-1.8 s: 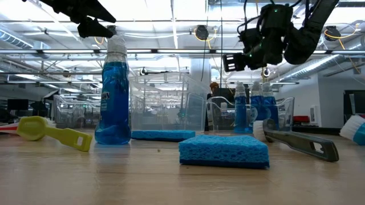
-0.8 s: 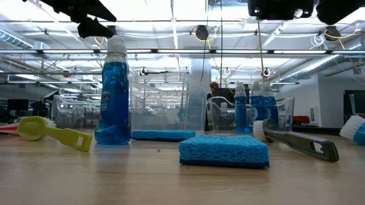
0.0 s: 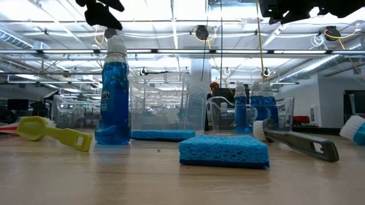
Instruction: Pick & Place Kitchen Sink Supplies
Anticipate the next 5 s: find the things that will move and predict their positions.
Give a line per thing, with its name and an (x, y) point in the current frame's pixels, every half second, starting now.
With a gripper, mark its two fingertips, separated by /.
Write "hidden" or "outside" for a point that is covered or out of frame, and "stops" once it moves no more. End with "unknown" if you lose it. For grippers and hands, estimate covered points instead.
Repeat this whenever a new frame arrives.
robot's left gripper: (124, 30)/(125, 11) (117, 29)/(118, 8) (111, 24)/outside (112, 24)/outside (112, 26)/(114, 2) (115, 39)/(117, 19) (119, 37)/(111, 22) (121, 53)/(112, 43) (118, 51)/(110, 40) (118, 51)/(108, 41) (120, 56)/(104, 52)
robot's right gripper: (270, 23)/(279, 23) (267, 21)/(275, 23) outside outside (273, 3)/(274, 9) (275, 23)/(276, 28) (274, 33)/(274, 39) (275, 34)/(274, 40) (279, 23)/(276, 32) (292, 11)/(287, 22) (293, 16)/(287, 26)

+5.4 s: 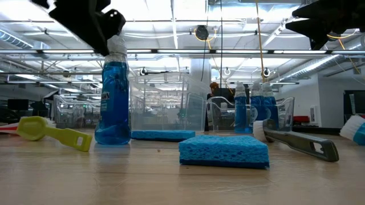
blue Dawn dish soap bottle: (114, 95) (114, 95) (114, 95) (127, 78) (141, 60) (154, 42) (190, 40) (224, 43) (232, 72) (233, 69) (233, 69)
robot's left gripper: (128, 60)/(112, 55) (134, 70)/(117, 66) (134, 71)/(116, 69) (130, 71)/(119, 70) (131, 64)/(123, 61) (153, 22)/(151, 11) outside (214, 25)/(218, 16) (227, 52)/(230, 50) (227, 50)/(230, 48) (228, 48)/(232, 45)
robot's right gripper: (292, 16)/(287, 26) (292, 16)/(287, 26) (292, 16)/(287, 26) (292, 16)/(287, 26) (292, 14)/(287, 24) (292, 9)/(287, 20) outside/(286, 12) outside/(276, 11) outside/(275, 11) (264, 10)/(263, 19) (248, 14)/(248, 25)

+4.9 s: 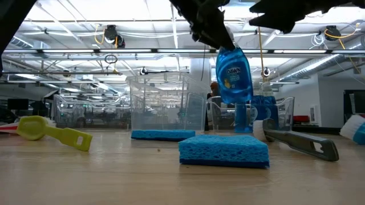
blue Dawn dish soap bottle: (233, 69) (236, 68) (237, 67) (237, 67) (238, 66) (238, 66) (238, 66) (238, 65) (245, 81) (259, 108) (286, 126)
robot's left gripper: (228, 49)/(231, 46) (229, 47)/(233, 44) (230, 47)/(233, 44) (231, 46)/(235, 43) (232, 44)/(236, 41) (232, 44)/(236, 40) (232, 44)/(236, 41) (232, 44)/(236, 41) (229, 46)/(234, 43) (233, 43)/(234, 42) (223, 53)/(223, 53)
robot's right gripper: (251, 12)/(251, 23) (237, 20)/(236, 32) (228, 28)/(228, 39) (228, 29)/(228, 38) (227, 28)/(227, 36) (228, 30)/(228, 35) (228, 30)/(228, 35) (229, 28)/(229, 33) (229, 29)/(230, 33) (229, 27)/(229, 29) (233, 30)/(233, 32)

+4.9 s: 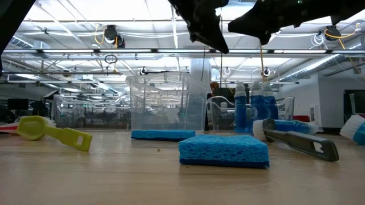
robot's left gripper: (226, 50)/(226, 50) (217, 58)/(217, 57) (215, 59)/(217, 57) (207, 67)/(211, 65) (200, 73)/(204, 71) (197, 72)/(201, 69) (190, 45)/(194, 41) (192, 25)/(195, 22) (197, 19)/(200, 14) (199, 13)/(204, 9) (198, 13)/(203, 10)
robot's right gripper: (230, 27)/(230, 29) (264, 45)/(264, 47) (297, 77)/(296, 78) (307, 94)/(307, 94) (309, 103)/(310, 101) (314, 111)/(313, 108) (316, 116)/(316, 113) (314, 120)/(315, 116) (316, 127)/(316, 122) (319, 128)/(316, 125) (321, 120)/(315, 117)

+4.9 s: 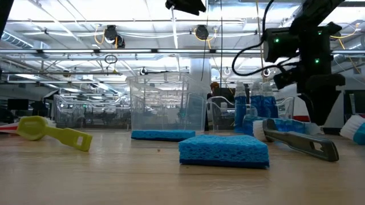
blue Dawn dish soap bottle: (281, 126) (279, 127) (279, 127) (279, 127) (279, 127) (278, 127) (278, 127) (287, 116) (281, 82) (248, 51) (233, 49)
robot's left gripper: (198, 13)/(203, 9) (197, 14)/(202, 11) (197, 15)/(202, 12) (197, 14)/(202, 11) (198, 14)/(203, 11) (198, 14)/(202, 11) (198, 14)/(202, 11) (197, 14)/(203, 10) (190, 24)/(195, 21) (179, 37)/(182, 33) (177, 39)/(180, 35)
robot's right gripper: (322, 123)/(316, 121) (318, 121)/(314, 117) (311, 125)/(308, 121) (317, 133)/(313, 129) (312, 133)/(309, 129) (305, 133)/(303, 129) (305, 132)/(304, 130) (326, 119)/(321, 117) (317, 76)/(309, 74) (270, 44)/(265, 40) (247, 39)/(242, 35)

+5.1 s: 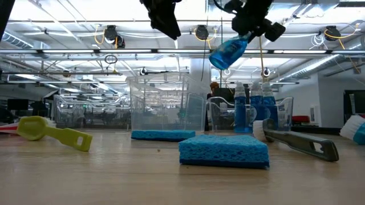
blue Dawn dish soap bottle: (231, 50) (243, 75) (250, 85) (257, 95) (251, 106) (251, 108) (245, 108) stops
robot's left gripper: (176, 40)/(179, 35) (176, 41)/(179, 36) (182, 36)/(184, 31) (184, 34)/(187, 28) (186, 33)/(188, 27) (186, 33)/(188, 27) (186, 33)/(188, 27) (185, 33)/(188, 28) (184, 35)/(186, 29) (171, 35)/(173, 29) (153, 18)/(154, 9)
robot's right gripper: (249, 40)/(243, 37) (253, 59)/(246, 57) (260, 72)/(253, 72) (261, 77)/(254, 77) (256, 88)/(249, 88) (256, 89)/(247, 88) (248, 82)/(239, 79) (242, 72)/(233, 68) (234, 40)/(226, 34) (258, 1)/outside outside

